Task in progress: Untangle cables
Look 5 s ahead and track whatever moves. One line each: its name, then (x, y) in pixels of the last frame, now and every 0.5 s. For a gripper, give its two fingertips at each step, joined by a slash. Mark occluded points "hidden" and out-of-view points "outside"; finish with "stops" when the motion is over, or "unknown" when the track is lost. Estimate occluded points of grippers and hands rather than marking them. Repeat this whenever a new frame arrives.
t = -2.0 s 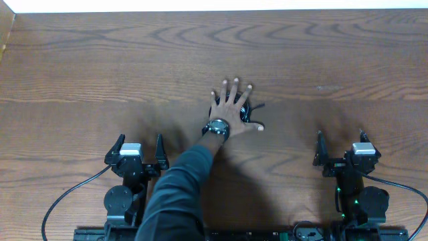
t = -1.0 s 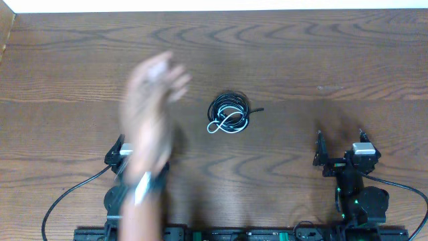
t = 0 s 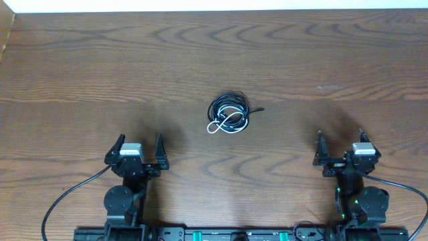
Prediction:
robot's left gripper: (126, 135)/(161, 136) (126, 135)/(161, 136) (126, 135)/(161, 136) (126, 135)/(161, 136) (126, 135)/(161, 136) (125, 135)/(160, 136) (127, 135)/(161, 136) (129, 131)/(166, 134) (159, 124)/(188, 120) (171, 135)/(196, 123) (171, 134)/(196, 121)
robot's right gripper: (321, 135)/(360, 134) (321, 135)/(360, 134) (321, 135)/(360, 134) (321, 135)/(360, 134) (321, 135)/(360, 134) (318, 138)/(359, 123) (321, 109)/(365, 95) (284, 102)/(313, 94) (261, 104)/(281, 102) (249, 87)/(279, 84) (242, 99)/(252, 98)

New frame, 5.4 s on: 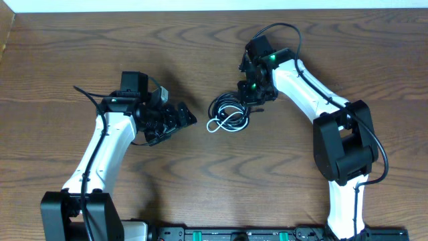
short black cable: (229, 108) (228, 103) (228, 97) (227, 96) (227, 95) (227, 95) (227, 95) (227, 95) (227, 94) (228, 92) (232, 87)
white cable: (227, 120) (225, 115) (223, 110) (224, 108) stops
robot's left gripper: (171, 134)/(196, 121) (181, 126)/(203, 113) (181, 123)/(203, 109) (185, 122)/(210, 111) (182, 122)/(207, 110) stops
robot's right gripper: (244, 103)/(244, 103) (234, 95)/(234, 95) (223, 89)/(223, 89) (221, 80)/(236, 78) (235, 89)/(261, 85) (233, 93)/(239, 92) (236, 94)/(239, 93) (238, 94)/(241, 94) (235, 97)/(235, 97) (234, 93)/(234, 93) (237, 50)/(237, 50)

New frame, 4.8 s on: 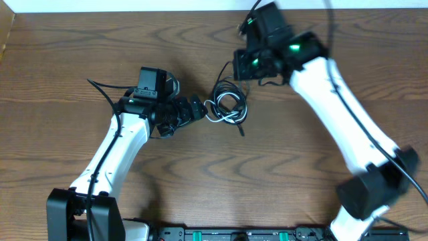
short black cable: (229, 90) (236, 85) (238, 85) (236, 89) (236, 86) (243, 58) (234, 42) (252, 42) (260, 45) (240, 58) (255, 49)
long black cable: (230, 106) (233, 105) (235, 102) (235, 102) (236, 99) (244, 87) (244, 91) (257, 81) (263, 81) (248, 110) (248, 116)
white cable: (226, 109) (229, 106) (231, 105) (230, 105) (230, 100) (236, 76) (229, 69) (253, 63) (271, 69) (266, 110) (264, 112)
robot's right gripper: (236, 66)/(236, 66) (244, 44)/(244, 44) (247, 61)/(271, 62) (234, 89)/(252, 87) (235, 88)/(235, 88) (250, 20)/(250, 20) (236, 5)/(236, 5) outside (249, 4)/(249, 4) outside outside

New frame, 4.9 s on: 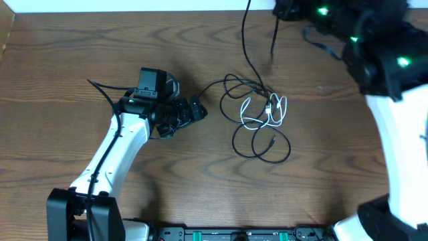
short black cable: (261, 48) (231, 52) (229, 64) (227, 77) (224, 87) (222, 93) (222, 93) (221, 90) (218, 86) (216, 82) (215, 65)
robot's left gripper: (181, 124)/(207, 113) (181, 125)/(207, 113) (193, 101)/(211, 89) (203, 89)/(203, 59) (203, 62)/(192, 27) (202, 60)/(190, 25) (198, 50)/(194, 36) (198, 48)/(195, 38) (196, 43)/(196, 42) (195, 33)/(195, 32) outside
robot's right gripper: outside (225, 3)/(225, 3) (225, 19)/(225, 19) (223, 35)/(223, 35) (216, 47)/(216, 47) (198, 55)/(198, 55) (202, 51)/(202, 51) (202, 55)/(202, 55) (201, 58)/(209, 55) (229, 51)/(264, 45) (257, 43)/(293, 43)

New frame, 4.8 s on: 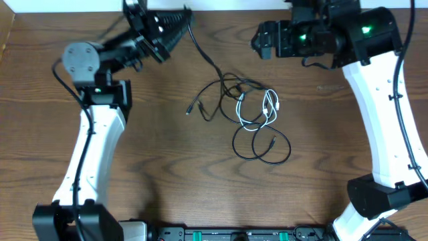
short black cable: (215, 72) (210, 55) (185, 46) (141, 42) (109, 36) (157, 29) (184, 17) (145, 25) (110, 33) (105, 40) (102, 44)
robot's left gripper: (191, 9)/(190, 8) outside outside outside outside outside outside outside (19, 12)/outside (57, 39)/(81, 27) (85, 41)/(106, 34)
robot's right gripper: (254, 43)/(290, 42) (258, 46)/(294, 45) (259, 47)/(295, 46) (259, 46)/(295, 46) (259, 47)/(292, 47) (254, 57)/(285, 56) (253, 55)/(284, 55) (253, 56)/(285, 56) (254, 59)/(285, 58) (254, 60)/(286, 60) (254, 64)/(287, 64)

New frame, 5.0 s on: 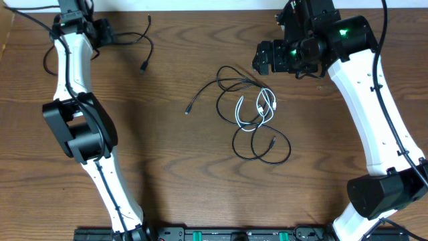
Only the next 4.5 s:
short black cable: (102, 44) (102, 44) (102, 44) (94, 38) (86, 37) (82, 39) (79, 41) (79, 42) (79, 42) (82, 35)
robot's left gripper: (85, 41)/(106, 34) (64, 64)/(82, 57) (64, 58)/(83, 55) (62, 59)/(65, 58) (36, 40)/(66, 34) (23, 50)/(40, 42) (32, 79)/(33, 79) (48, 76)/(49, 76) (47, 72)/(48, 71) (42, 58)/(43, 57)
robot's right gripper: (254, 64)/(287, 64) (254, 64)/(287, 64) (254, 64)/(287, 64) (255, 66)/(287, 66) (257, 71)/(288, 71) (256, 71)/(289, 71) (257, 70)/(288, 70) (257, 70)/(288, 70) (257, 71)/(288, 71) (258, 73)/(289, 73)

